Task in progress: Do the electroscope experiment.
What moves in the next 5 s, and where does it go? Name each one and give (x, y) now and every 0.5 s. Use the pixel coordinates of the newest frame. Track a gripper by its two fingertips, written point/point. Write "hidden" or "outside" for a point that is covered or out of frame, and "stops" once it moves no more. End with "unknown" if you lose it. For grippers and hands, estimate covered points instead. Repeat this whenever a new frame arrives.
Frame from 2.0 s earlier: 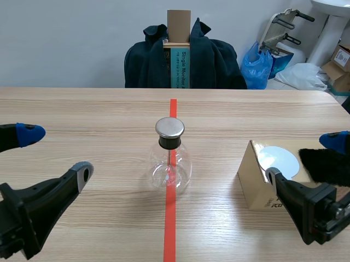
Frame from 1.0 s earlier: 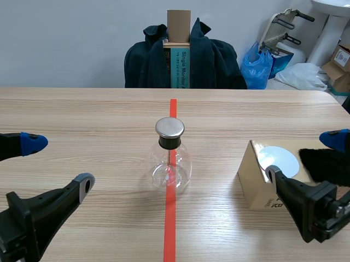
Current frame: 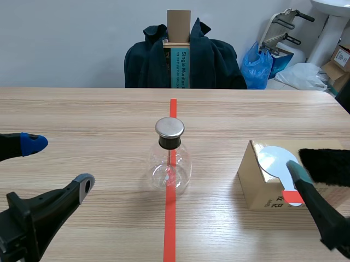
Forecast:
robot's left gripper: (42, 144)/(84, 174) (42, 144)/(84, 174) (42, 144)/(84, 174) (42, 144)/(84, 175) (42, 144)/(84, 175) (42, 144)/(84, 175) (42, 144)/(84, 174) (49, 149)/(75, 168) (56, 158)/(56, 158) (62, 176)/(62, 176) (113, 177)/(113, 177)
robot's right gripper: (291, 165)/outside (315, 245)/outside (301, 234)/(344, 195) (289, 217)/(330, 179) (276, 209)/(306, 170) (289, 197)/(297, 186) (293, 192)/(293, 191) outside outside outside outside

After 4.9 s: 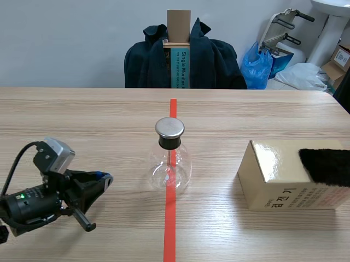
white round paddle with red-taped handle: hidden hidden hidden (210, 83) (199, 109) (191, 115) (203, 112) (214, 109) (211, 110) (190, 116) (184, 119)
robot's left gripper: (107, 177)/(107, 177) (132, 175)/(132, 175) (136, 175)/(136, 175) stops
robot's right gripper: outside outside (260, 19)/(261, 18) (220, 104)/(220, 103) (217, 126)/(217, 125) (199, 140)/(199, 139) (195, 143)/(195, 143) (222, 127)/(222, 127) (231, 125)/(231, 124) (203, 137)/(203, 136) (196, 141)/(196, 141)

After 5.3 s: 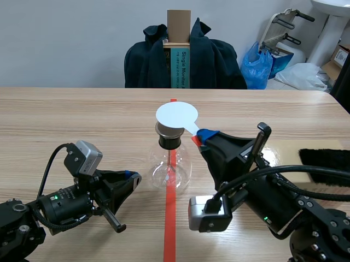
white round paddle with red-taped handle: (181, 121) (211, 109) (241, 65) hidden hidden hidden (347, 187) (341, 180) (344, 177) (347, 174) (349, 171)
robot's left gripper: (136, 176)/(136, 176) (136, 176)/(136, 176) (136, 176)/(136, 176) (124, 177)/(124, 177) (71, 157)/(90, 187) (34, 161)/(54, 214) (34, 157)/(54, 214) (33, 156)/(57, 210) stops
robot's right gripper: (201, 138)/(201, 137) (227, 126)/(227, 125) (243, 106)/(243, 106) outside outside outside outside outside outside (337, 202)/(337, 201) outside

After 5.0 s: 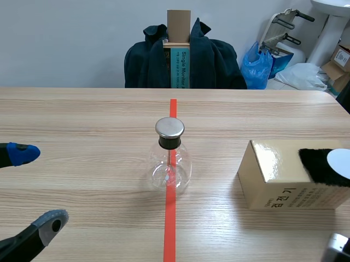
white round paddle with red-taped handle: (349, 171) (336, 176) (327, 179) (345, 177) (340, 178) (345, 159) (349, 144) hidden hidden hidden hidden
robot's left gripper: (32, 154)/(57, 208) (32, 154)/(57, 208) (32, 154)/(57, 207) (32, 154)/(57, 208) (31, 154)/(58, 208) (32, 156)/(59, 209) (35, 161)/(56, 200) (43, 163)/(51, 178) (87, 168)/(87, 168) (126, 170)/(126, 170) (132, 169)/(132, 169)
robot's right gripper: outside (341, 207)/(341, 207) outside outside outside outside outside outside outside outside outside

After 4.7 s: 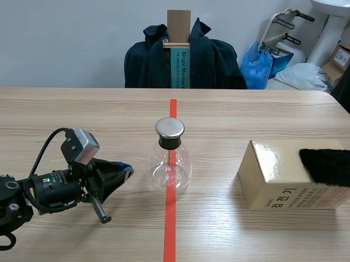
white round paddle with red-taped handle: hidden hidden (200, 81) (194, 91) (183, 108) (173, 124) (178, 125) (186, 122) (195, 118) (173, 128) (173, 129)
robot's left gripper: (129, 168)/(129, 168) (135, 168)/(135, 168) stops
robot's right gripper: outside outside (209, 87)/(210, 86) (216, 124)/(216, 124) (202, 139)/(202, 139) (186, 147)/(186, 146) (202, 140)/(203, 139) (224, 132)/(224, 132) (208, 137)/(208, 137) (187, 150)/(187, 149) (188, 149)/(188, 148)

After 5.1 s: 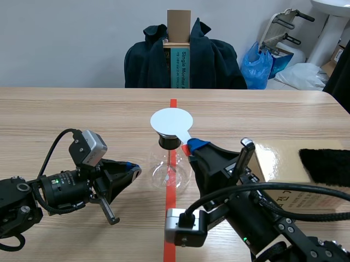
white round paddle with red-taped handle: (174, 128) (205, 119) (206, 119) (177, 127) (172, 129) (172, 129) (172, 129) (172, 129) (173, 128) (174, 128) (184, 124)
robot's right gripper: (191, 147)/(191, 147) (217, 137)/(217, 136) (219, 136)/(219, 136) (189, 147)/(189, 147) (188, 148)/(188, 147) (188, 148)/(188, 147) (188, 148)/(188, 147) (188, 148)/(188, 147) (188, 148)/(188, 147) (188, 148)/(188, 147) (206, 140)/(206, 139)

